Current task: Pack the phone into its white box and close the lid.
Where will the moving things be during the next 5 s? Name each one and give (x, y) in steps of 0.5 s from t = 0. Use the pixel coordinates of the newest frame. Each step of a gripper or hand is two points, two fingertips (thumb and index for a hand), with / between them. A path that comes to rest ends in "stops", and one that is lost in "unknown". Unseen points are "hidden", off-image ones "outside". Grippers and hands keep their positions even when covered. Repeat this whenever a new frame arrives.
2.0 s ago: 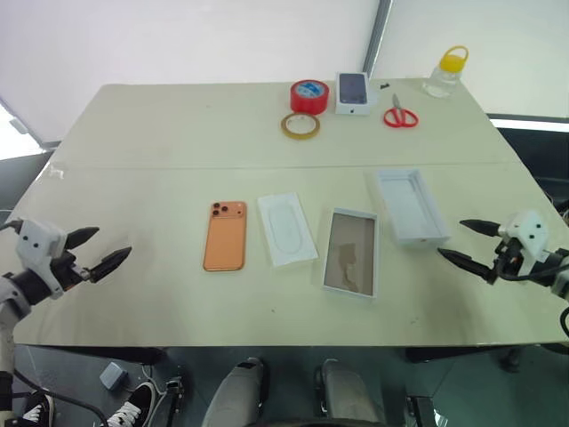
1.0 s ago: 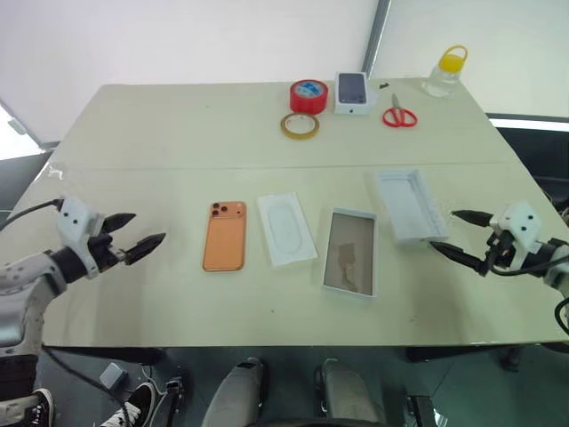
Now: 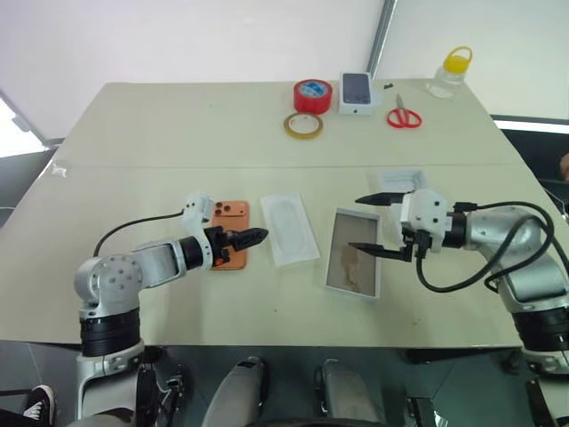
white insert tray: (287, 230) (289, 229) (290, 228) (284, 215) (287, 195) (290, 172) (289, 175) (288, 178) (291, 180) (293, 198) (306, 213)
white box base with brown interior: (351, 253) (351, 253) (351, 253) (350, 250) (346, 240) (341, 234) (331, 222) (322, 211) (302, 206) (301, 211) (299, 211)
left gripper: (263, 234)/(269, 231) (268, 237)/(272, 234) (272, 240)/(276, 237) (269, 227)/(272, 225) (272, 210)/(274, 208) (274, 188)/(276, 185) (274, 191)/(276, 188) (274, 194)/(276, 191) (276, 195)/(278, 192) (276, 212)/(279, 209) (291, 207)/(297, 204)
right gripper: (354, 201)/(348, 243) (353, 211)/(347, 252) (352, 220)/(346, 262) (340, 254)/(336, 290) (339, 270)/(337, 275) (318, 245)/(318, 248) (315, 242)/(315, 246) (313, 239)/(312, 243) (300, 236)/(299, 244) (337, 216)/(336, 249) (347, 208)/(341, 240)
human hand: (562, 162)/(564, 178) (553, 165)/(555, 179) (545, 169)/(546, 180) (550, 166)/(553, 177) (557, 165)/(558, 174) outside outside outside outside outside outside

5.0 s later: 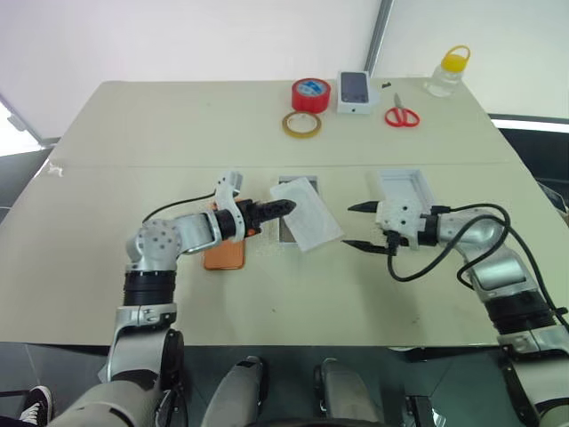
white insert tray: (306, 213) (304, 213) (307, 213) (299, 213) (296, 211) (294, 210) (291, 210) (283, 210) (285, 211) (298, 213) (297, 213)
white box base with brown interior: (299, 211) (299, 211) (299, 211) (296, 212) (295, 212) (294, 211) (291, 211) (283, 211) (285, 212) (298, 213) (297, 213)
left gripper: (291, 207)/(297, 204) (236, 181)/(262, 185) (215, 205)/(240, 229) (218, 198)/(244, 221) (216, 197)/(244, 217) stops
right gripper: (347, 208)/(341, 240) (336, 207)/(336, 210) (292, 201)/(292, 204) (287, 200)/(287, 203) (285, 196)/(285, 198) (289, 194)/(289, 197) (283, 200)/(283, 202) (280, 202)/(280, 205) (287, 206)/(287, 208) (298, 208)/(298, 211) (287, 236)/(287, 238)

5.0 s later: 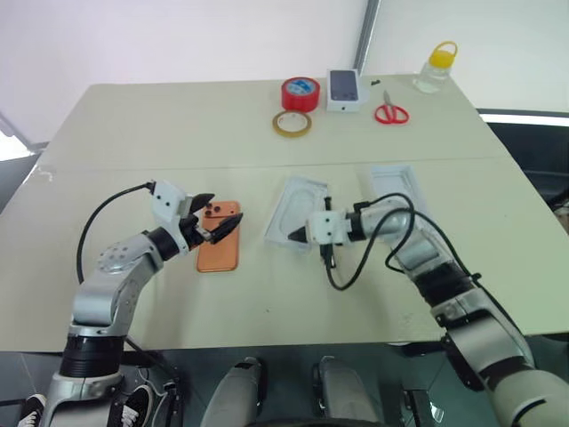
white insert tray: (297, 213) (305, 219) (306, 221) (308, 223) (302, 223) (299, 223) (301, 225) (303, 226) (304, 227) (303, 227) (300, 226)
white box base with brown interior: (297, 213) (305, 220) (306, 223) (308, 225) (302, 225) (299, 225) (301, 226) (303, 228) (304, 229) (303, 228) (300, 228)
left gripper: (215, 194)/(244, 213) (219, 191)/(247, 211) (219, 193)/(247, 211) (217, 196)/(245, 214) (186, 211)/(213, 211) (209, 231)/(217, 228) (217, 233)/(226, 228) (224, 234)/(235, 228) (225, 237)/(231, 233) stops
right gripper: (287, 236)/(287, 238) (308, 251)/(308, 254) (299, 217)/(299, 219) (291, 223)/(291, 226) (269, 189)/(269, 191) (249, 228)/(249, 230) (248, 229)/(248, 232) (247, 231)/(247, 234) stops

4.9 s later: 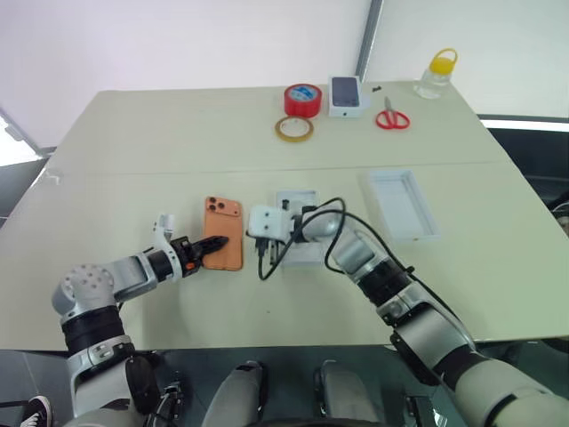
orange phone: (223, 233) (224, 225) (225, 218) (227, 214) (227, 212) (230, 205) (242, 203) (256, 208) (269, 213) stops
white insert tray: (300, 226) (299, 225) (299, 224) (299, 224) (293, 223) (275, 219) (266, 216) stops
white box base with brown interior: (300, 228) (299, 227) (299, 226) (299, 226) (293, 225) (275, 220) (266, 218) stops
left gripper: (226, 241)/(229, 238) (227, 233)/(231, 231) (228, 226)/(232, 223) (230, 222)/(234, 219) (231, 220)/(234, 217) (235, 213)/(238, 211) (245, 210)/(250, 207) (258, 212)/(266, 207) (271, 213)/(282, 207) (269, 215)/(279, 211) (264, 214)/(273, 211)
right gripper: (245, 231)/(245, 234) (266, 237)/(267, 248) (287, 243)/(289, 262) (293, 248)/(295, 265) (289, 253)/(290, 261) (269, 248)/(268, 262) (269, 231)/(266, 265) (291, 218)/(285, 251) (312, 206)/(304, 236) (309, 207)/(300, 237) (306, 210)/(299, 235)

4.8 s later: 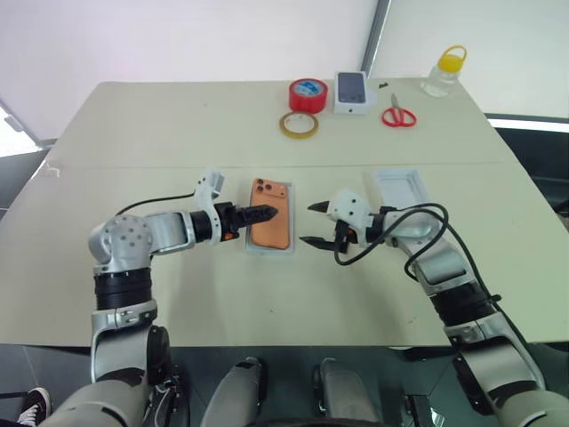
orange phone: (269, 213) (269, 215) (269, 216) (275, 217) (305, 219) (335, 221) (351, 222) stops
white box base with brown interior: (269, 218) (269, 218) (269, 218) (275, 218) (306, 221) (336, 223) (352, 224) stops
white box lid with phone picture: (412, 207) (412, 207) (412, 207) (412, 207) (415, 208) (418, 208) (419, 207) (421, 204) (427, 203) stops
left gripper: (269, 213)/(278, 210) (258, 215)/(265, 212) (248, 217)/(252, 214) (247, 219)/(250, 216) (277, 222)/(280, 219) (308, 225)/(311, 223) (315, 221)/(318, 219) (283, 211)/(285, 209) (260, 196)/(271, 205) (264, 201)/(278, 230) (267, 214)/(275, 252)
right gripper: (307, 208)/(299, 238) (305, 212)/(299, 231) (303, 216)/(300, 225) (305, 217)/(304, 220) (333, 219)/(332, 222) (360, 221)/(359, 223) (376, 215)/(375, 218) (378, 201)/(377, 203) (390, 181)/(377, 197) (410, 186)/(385, 207) (415, 206)/(391, 215)

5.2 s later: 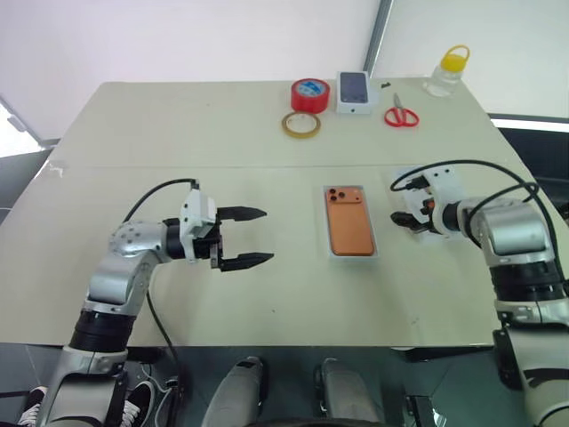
white box lid with phone picture: (432, 203) (430, 202) (431, 201) (418, 181) (357, 188) (304, 196) (306, 210) (336, 212) (333, 224) (339, 230) (348, 227)
left gripper: (268, 213)/(275, 254) (270, 208)/(279, 249) (268, 206)/(278, 246) (264, 201)/(277, 238) (259, 188)/(271, 210) (261, 181)/(266, 185) (293, 212)/(295, 213) (310, 204)/(312, 206) (311, 201)/(313, 203) (290, 227)/(293, 229) (307, 218)/(310, 220)
right gripper: (413, 211)/(390, 215) (407, 215)/(386, 219) (405, 208)/(400, 209) (393, 186)/(389, 186) (343, 192)/(340, 191) (300, 198)/(297, 197) (300, 209)/(297, 207) (345, 189)/(341, 188) (380, 187)/(378, 187) (364, 209)/(361, 211) (371, 209)/(369, 210)

